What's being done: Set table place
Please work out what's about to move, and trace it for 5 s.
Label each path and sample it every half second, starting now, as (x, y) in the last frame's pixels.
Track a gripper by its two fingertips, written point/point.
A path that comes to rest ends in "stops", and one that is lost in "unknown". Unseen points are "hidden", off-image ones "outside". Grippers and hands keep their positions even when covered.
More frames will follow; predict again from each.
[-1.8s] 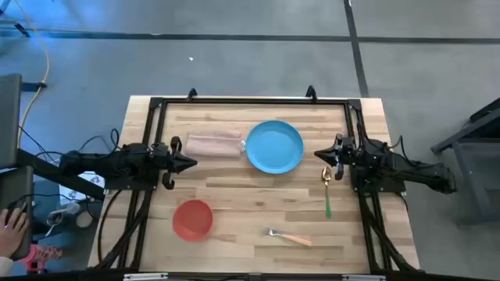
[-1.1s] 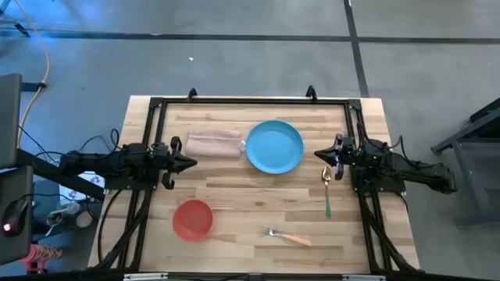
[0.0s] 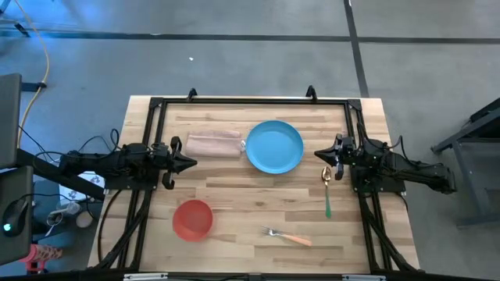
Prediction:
red bowl: (192, 220) (192, 220) (192, 220) (192, 220) (192, 220) (192, 220) (192, 220) (193, 222) (200, 214) (229, 157) (241, 121)
robot's left gripper: (197, 163)/(197, 164) (197, 162)/(197, 162) (194, 141)/(194, 141) (203, 148)/(203, 148) (201, 175)/(201, 175) (189, 191)/(190, 192) (184, 193)/(188, 203) (184, 197)/(188, 208) (193, 206)/(193, 206) (221, 139)/(221, 139) (229, 103)/(229, 103)
robot's right gripper: (314, 153)/(314, 153) (314, 153)/(314, 153) (314, 153)/(314, 153) (315, 150)/(315, 150) (317, 146)/(317, 146) (317, 144)/(317, 144) (318, 142)/(318, 141) (319, 139)/(319, 136) (319, 139)/(319, 137) (315, 124)/(315, 124) (271, 114)/(272, 112)

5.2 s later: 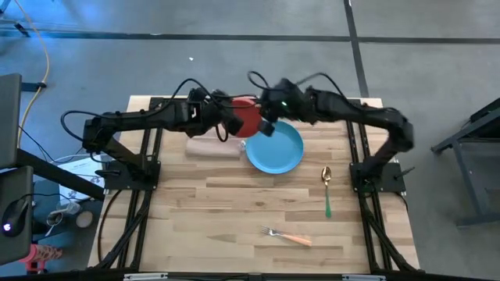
red bowl: (242, 118) (238, 119) (242, 118) (247, 114) (249, 116) (247, 116) (246, 115) (253, 116) (279, 129) (280, 136) (276, 141)
robot's left gripper: (228, 103)/(228, 103) (227, 104)/(227, 104) (229, 102)/(229, 102) (234, 99)/(234, 99) (236, 101)/(236, 101) (237, 102)/(237, 102) (235, 102)/(236, 102) (235, 101)/(238, 103) (221, 85)/(230, 95) (190, 87)/(201, 95) (192, 94)/(203, 102)
robot's right gripper: (258, 107)/(261, 102) (254, 114)/(259, 105) (283, 109)/(289, 101) (270, 125)/(277, 117) (269, 116)/(278, 109) (261, 121)/(270, 113) (259, 115)/(264, 109) (265, 110)/(265, 110) (288, 118)/(288, 118) (282, 120)/(282, 120) (284, 134)/(284, 134)

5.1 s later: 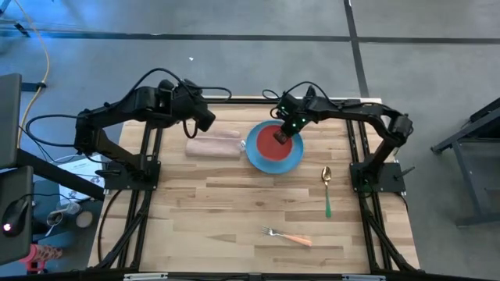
green-handled spoon: (327, 191) (327, 191) (327, 191) (327, 191) (327, 191) (327, 191) (327, 191) (319, 181) (308, 152) (300, 114) (288, 115)
robot's left gripper: (192, 95)/(203, 103) (193, 97)/(203, 105) (193, 97)/(203, 105) (193, 97)/(203, 105) (193, 96)/(203, 105) (193, 97)/(203, 105) (194, 97)/(203, 106) (194, 97)/(203, 106) (214, 97)/(223, 106) (273, 120)/(278, 131) (287, 122)/(292, 132)
robot's right gripper: (283, 134)/(283, 134) (284, 137)/(284, 137) (284, 140)/(286, 138) (300, 133)/(305, 130) (324, 176)/(330, 175) (324, 196)/(330, 195) (321, 194)/(327, 193) (324, 192)/(325, 192) (304, 145)/(304, 145) (299, 110)/(299, 110) (287, 115)/(287, 115)

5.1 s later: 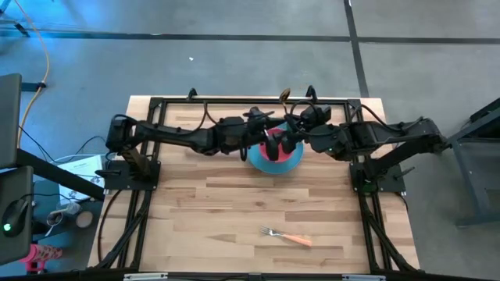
green-handled spoon: (287, 116) (284, 120) (281, 124) (264, 132) (259, 144) (265, 145) stops
robot's left gripper: (287, 121)/(293, 130) (286, 117)/(291, 124) (288, 127)/(288, 127) (265, 146)/(265, 146) (251, 157)/(251, 157) (253, 156)/(253, 156) (251, 158)/(251, 158) (250, 155)/(250, 155) (251, 155)/(251, 156) (255, 146)/(257, 150) (256, 155)/(256, 163)
robot's right gripper: (286, 116)/(286, 116) (285, 116)/(285, 116) (281, 124)/(281, 124) (309, 114)/(313, 108) (324, 108)/(328, 103) stops

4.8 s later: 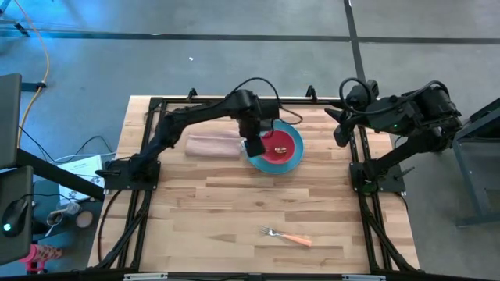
peach-handled fork: (287, 237) (287, 237) (287, 236) (286, 236) (284, 236) (282, 234) (282, 234) (282, 232) (281, 219) (280, 200) (280, 180)
robot's left gripper: (251, 141)/(253, 147) (269, 196)/(266, 205) (270, 216)/(266, 226) (269, 224)/(264, 233) (267, 223)/(263, 232) (262, 227)/(257, 236) (261, 226)/(257, 235) (260, 224)/(259, 227) (258, 202)/(257, 205) (255, 178)/(254, 181) (253, 178)/(253, 181)
robot's right gripper: (325, 110)/(329, 105) (326, 111)/(330, 106) (327, 115)/(330, 109) (326, 116)/(330, 111) (326, 118)/(329, 112) (326, 118)/(329, 112) (326, 119)/(329, 113) (326, 119)/(329, 114) (325, 122)/(329, 116) (324, 155)/(327, 150) (299, 177)/(300, 174)

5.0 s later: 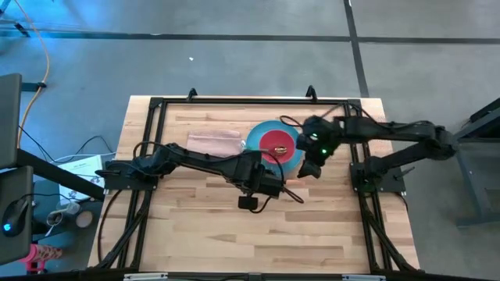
peach-handled fork: (280, 180) (279, 182) (279, 184) (279, 185) (280, 184) (295, 121) (312, 143) (317, 155) (315, 154) (314, 151) (313, 148)
robot's left gripper: (253, 178)/(253, 181) (253, 180)/(253, 183) (253, 181)/(253, 185) (253, 180)/(253, 184) (253, 180)/(253, 184) (250, 157)/(252, 172) (239, 133)/(241, 144) (226, 124)/(229, 135) stops
robot's right gripper: (299, 177)/(300, 174) (281, 180)/(281, 179) (282, 185)/(281, 184) (289, 194)/(289, 193) (288, 193)/(288, 193) (300, 150)/(300, 150) (306, 155)/(306, 155) (311, 164)/(311, 164) (310, 165)/(311, 165) (311, 161)/(312, 162) (310, 159)/(312, 160)

